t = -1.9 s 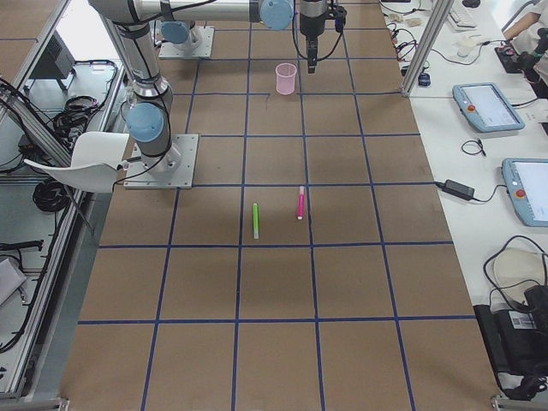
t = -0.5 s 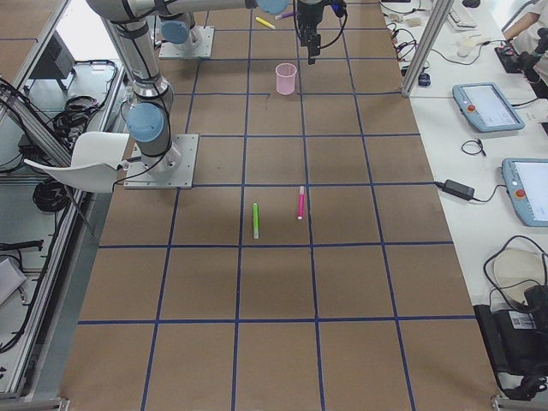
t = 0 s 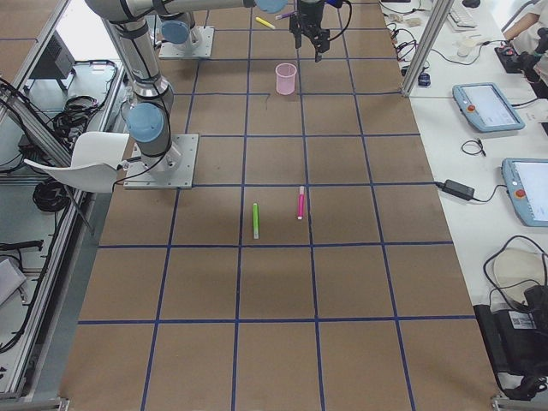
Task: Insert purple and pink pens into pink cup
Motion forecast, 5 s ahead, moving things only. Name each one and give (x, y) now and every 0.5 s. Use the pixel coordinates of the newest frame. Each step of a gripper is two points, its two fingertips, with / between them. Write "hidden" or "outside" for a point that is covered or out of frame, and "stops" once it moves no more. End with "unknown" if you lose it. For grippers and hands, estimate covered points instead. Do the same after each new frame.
right gripper: (318, 62)/(298, 48) (321, 83)/(297, 72) (325, 103)/(295, 97) (324, 131)/(294, 127) (320, 165)/(292, 163) (316, 199)/(290, 199) (314, 206)/(289, 206) (313, 206)/(289, 206) (311, 206)/(289, 206) (306, 206)/(296, 206) (312, 187)/(305, 187)

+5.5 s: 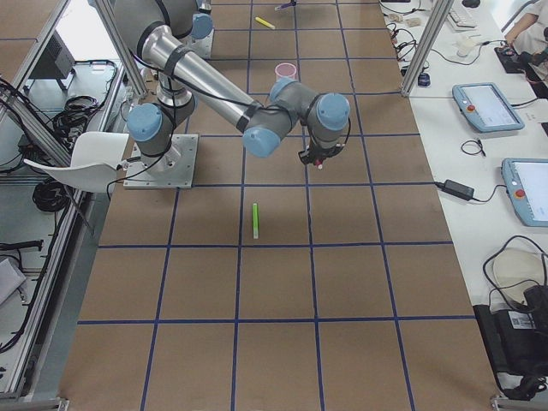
pink pen: (319, 159) (314, 110) (305, 79) (295, 60) (289, 64) (286, 74) (286, 76) stops
right gripper: (322, 163)/(315, 163) (316, 113)/(310, 113) (308, 83)/(302, 82) (298, 64)/(293, 64) (295, 62)/(286, 62) (298, 66)/(284, 65) (310, 68)/(292, 66) (322, 71)/(299, 67) (317, 71)/(301, 65) (303, 69)/(299, 62) (291, 67)/(297, 60)

